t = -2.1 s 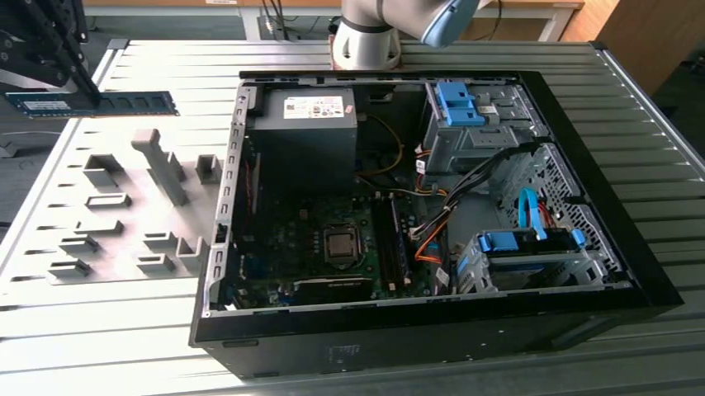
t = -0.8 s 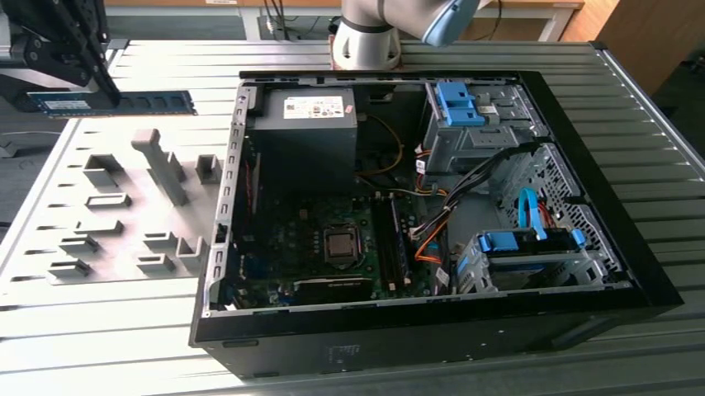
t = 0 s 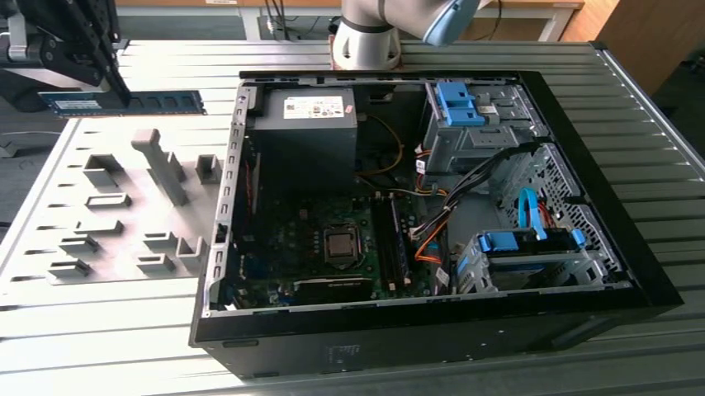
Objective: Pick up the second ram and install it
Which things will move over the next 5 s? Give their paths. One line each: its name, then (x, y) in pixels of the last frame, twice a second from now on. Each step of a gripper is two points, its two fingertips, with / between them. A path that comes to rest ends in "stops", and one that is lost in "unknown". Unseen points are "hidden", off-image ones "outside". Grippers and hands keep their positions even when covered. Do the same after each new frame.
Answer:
blue RAM module: (122, 103) (130, 103) (137, 103) (144, 103) (152, 102) (159, 102) (166, 102) (172, 102) stops
gripper: (124, 112)/(123, 115) (131, 112)/(130, 114) (138, 111)/(137, 114) (145, 111)/(144, 114) (152, 111)/(151, 114) (158, 111)/(157, 114) (165, 111)/(164, 114) (171, 111)/(170, 114) stops

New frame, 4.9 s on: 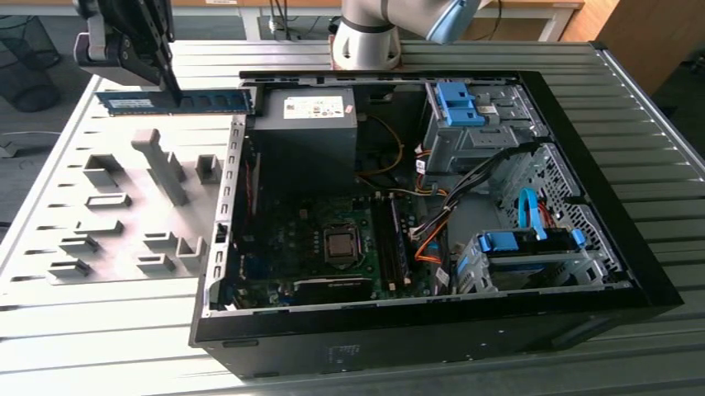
blue RAM module: (176, 102) (181, 102) (186, 102) (193, 102) (204, 101) (214, 101) (223, 101) (234, 101) (243, 101) (253, 100) (260, 100)
gripper: (173, 111)/(172, 114) (178, 111)/(177, 114) (183, 111)/(182, 114) (191, 111)/(190, 113) (202, 110)/(202, 113) (211, 110)/(211, 113) (220, 110)/(220, 113) (229, 110)/(229, 113) (239, 110)/(238, 113) (249, 109)/(248, 112) (258, 109)/(258, 112)

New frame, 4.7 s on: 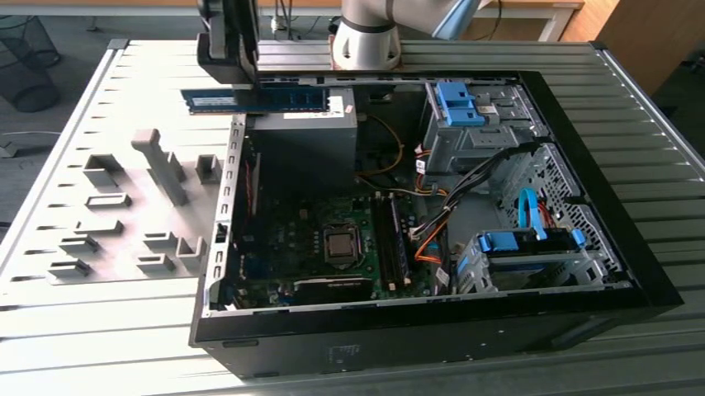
blue RAM module: (257, 100) (262, 100) (266, 100) (269, 100) (274, 100) (282, 100) (290, 99) (298, 99) (305, 99) (312, 99) (323, 99)
gripper: (253, 109)/(252, 112) (259, 109)/(259, 112) (260, 109)/(260, 112) (263, 109)/(263, 112) (268, 109)/(267, 112) (278, 109)/(277, 112) (285, 109)/(285, 112) (290, 109)/(290, 112) (295, 109)/(295, 111) (305, 108)/(305, 111) (317, 108)/(317, 111)

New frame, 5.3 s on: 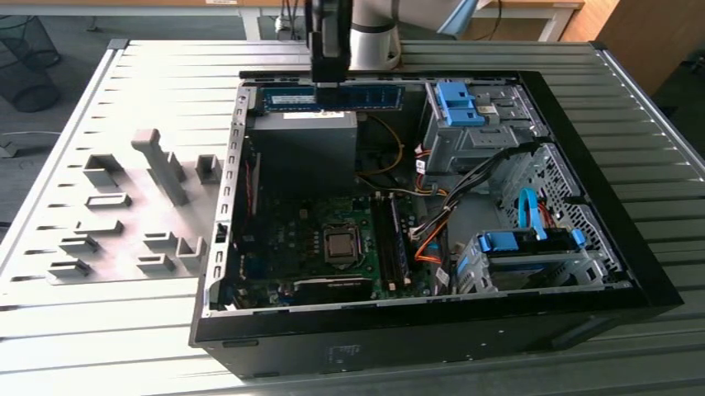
blue RAM module: (333, 98) (356, 98) (380, 98) (402, 98) (411, 98) stops
gripper: (327, 108)/(327, 111) (349, 108)/(349, 110) (372, 107)/(372, 110) (395, 107)/(395, 110) (402, 107)/(403, 110) stops

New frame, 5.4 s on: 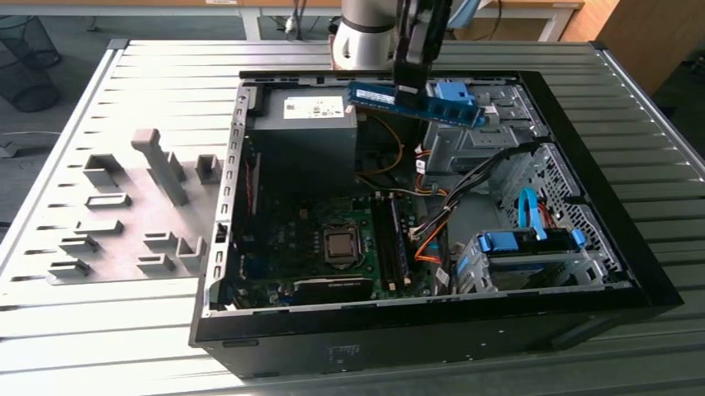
blue RAM module: (413, 105) (413, 105) (413, 106) (413, 107) (413, 110) (413, 112) (412, 115) (412, 118) (412, 121) (411, 124) (411, 127)
gripper: (405, 112)/(404, 114) (405, 113)/(404, 115) (406, 114)/(404, 116) (405, 114)/(404, 116) (405, 115)/(404, 117) (405, 117)/(404, 119) (405, 120)/(404, 123) (405, 124)/(403, 126) stops

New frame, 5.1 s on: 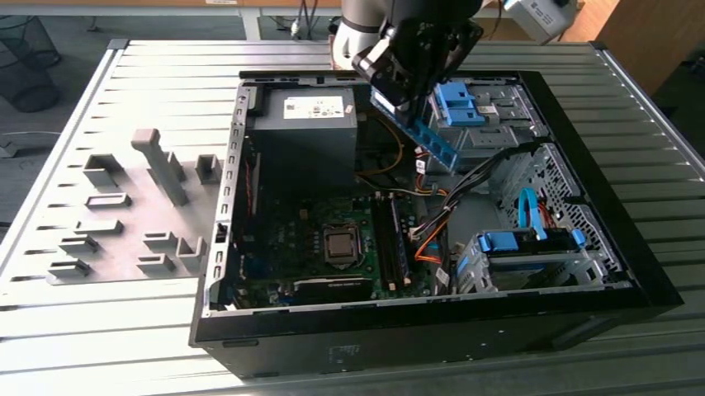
blue RAM module: (411, 128) (411, 131) (410, 134) (410, 136) (409, 140) (408, 144) (407, 148) (406, 151) (405, 155) (403, 159) (402, 162)
gripper: (407, 129)/(404, 131) (407, 130)/(404, 131) (407, 132)/(404, 133) (408, 134)/(404, 134) (407, 137)/(404, 137) (407, 142)/(404, 142) (406, 146)/(403, 147) (406, 148)/(402, 149) (406, 149)/(402, 149) (405, 150)/(401, 150) (400, 155)/(397, 155)

